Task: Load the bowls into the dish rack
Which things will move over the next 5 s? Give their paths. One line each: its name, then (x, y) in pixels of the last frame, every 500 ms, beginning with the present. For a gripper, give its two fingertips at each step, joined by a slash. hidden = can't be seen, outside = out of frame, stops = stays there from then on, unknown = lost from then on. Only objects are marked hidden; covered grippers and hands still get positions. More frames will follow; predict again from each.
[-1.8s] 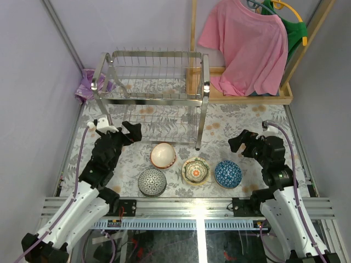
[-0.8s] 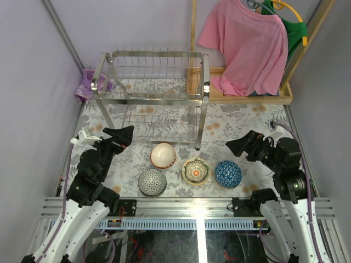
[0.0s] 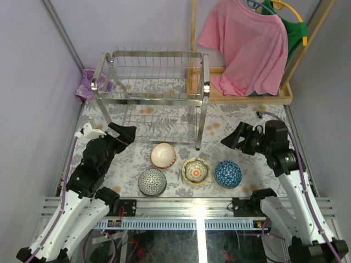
two-tier metal dish rack: (154, 98) (154, 98) (154, 98) (154, 98) (159, 100) (175, 101) (191, 102) (195, 102) stops
white bowl with dark striped exterior: (163, 155) (163, 155) (163, 155) (163, 155) (163, 156) (165, 159) (168, 161) (168, 161) (168, 161) (168, 161) hidden
robot's left gripper: (124, 137)/(137, 128) (132, 139)/(147, 133) (135, 147)/(150, 139) (130, 146)/(145, 138) (123, 148)/(139, 140) (121, 149)/(138, 141) (128, 146)/(145, 138) (135, 141)/(151, 135) (131, 139)/(146, 132) (146, 154)/(164, 151) (173, 166)/(181, 167)
robot's right gripper: (221, 141)/(234, 146) (193, 149)/(209, 144) (190, 133)/(207, 129) (197, 126)/(205, 125) (204, 126)/(209, 126) (217, 129)/(222, 130) (235, 131)/(240, 133) (236, 131)/(245, 133) (228, 138)/(245, 138) (222, 148)/(237, 147) (226, 146)/(241, 145)

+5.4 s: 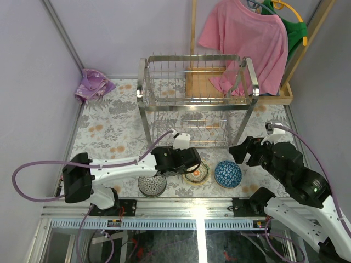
robot's left gripper: (178, 166)/(182, 167) (169, 161)/(182, 163) (166, 162)/(177, 163) (163, 158)/(178, 159) (149, 156)/(162, 155) (145, 156)/(158, 156) (142, 157)/(154, 157) (149, 160)/(163, 160) (139, 158)/(153, 158) (135, 160)/(149, 160) (134, 160)/(148, 160)
robot's right gripper: (229, 148)/(243, 147) (226, 152)/(241, 151) (222, 154)/(236, 153) (213, 157)/(226, 156) (192, 166)/(204, 163) (175, 168)/(186, 165) (173, 167)/(183, 164) (182, 166)/(193, 163) (172, 166)/(183, 162) (173, 164)/(183, 160) (179, 158)/(182, 157)

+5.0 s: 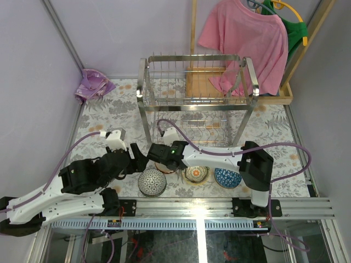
two-tier metal dish rack: (195, 102) (195, 102) (195, 102) (195, 102) (195, 102) (193, 100) (189, 97) stops
white bowl with dark striped exterior: (167, 160) (167, 160) hidden hidden hidden (177, 120) (175, 112) (171, 107) (168, 99) (173, 99) (173, 101)
robot's right gripper: (180, 158)/(182, 157) (181, 156)/(181, 156) (186, 149)/(186, 149) (193, 139)/(193, 139) (189, 128)/(189, 128) (185, 118)/(185, 118) (182, 102)/(182, 102) (178, 100)/(178, 100) (172, 93)/(172, 93) (176, 93)/(176, 93) (176, 96)/(176, 96)

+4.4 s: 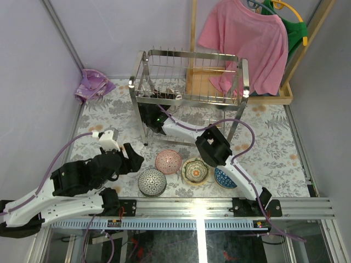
two-tier metal dish rack: (189, 97) (188, 97) (187, 97) (186, 97) (186, 97) (185, 97) (185, 96) (182, 98) (179, 99) (177, 101) (177, 101)
white bowl with dark striped exterior: (173, 99) (173, 101) (173, 102) (172, 101) (172, 101) (171, 101) (171, 101) (169, 102) (166, 104) (163, 107) (166, 109)
robot's right gripper: (176, 93)/(176, 93) (176, 96)/(176, 96) (175, 96)/(175, 96) (174, 96)/(175, 95) (174, 98)/(175, 96) (174, 99)/(175, 97) (172, 98)/(173, 97) (172, 98)/(172, 97) (165, 102)/(166, 101) (171, 109)/(171, 108) (172, 110)/(173, 109)

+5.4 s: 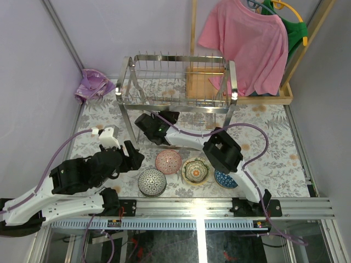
white bowl with dark striped exterior: (172, 112) (199, 114) (207, 109) (208, 107) (207, 110) stops
robot's left gripper: (130, 158)/(144, 157) (131, 158)/(145, 157) (131, 158)/(145, 158) (129, 159)/(143, 159) (128, 160)/(140, 160) (127, 160)/(140, 160) (128, 157)/(142, 157) (133, 155)/(146, 154) (133, 151)/(148, 150) (137, 150)/(152, 149) (138, 149)/(154, 147)
robot's right gripper: (178, 113)/(179, 112) (202, 111)/(203, 110) (210, 102)/(210, 102) (208, 99)/(208, 99) (203, 103)/(203, 103) (202, 104)/(202, 99) (194, 99)/(197, 93) (191, 110)/(193, 103) (188, 132)/(193, 125) (188, 150)/(202, 143) (204, 161)/(223, 152)

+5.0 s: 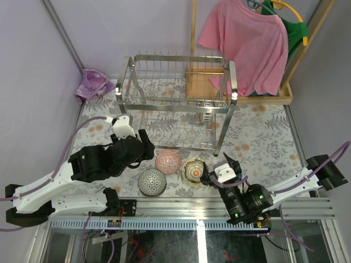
robot's left gripper: (138, 149)/(154, 147) (140, 148)/(155, 147) (140, 148)/(155, 147) (137, 152)/(150, 150) (136, 146)/(149, 142) (135, 145)/(148, 142) (138, 146)/(151, 143) (149, 154)/(162, 153) (148, 154)/(160, 153) (151, 163)/(158, 163) (152, 173)/(172, 173)
robot's right gripper: (203, 162)/(222, 153) (175, 176)/(196, 159) (185, 163)/(201, 153) (223, 152)/(240, 150) (216, 142)/(232, 141) (215, 138)/(230, 137) (216, 144)/(233, 143) (215, 152)/(227, 150) (202, 168)/(212, 165) (198, 172)/(208, 168) (201, 170)/(211, 166)

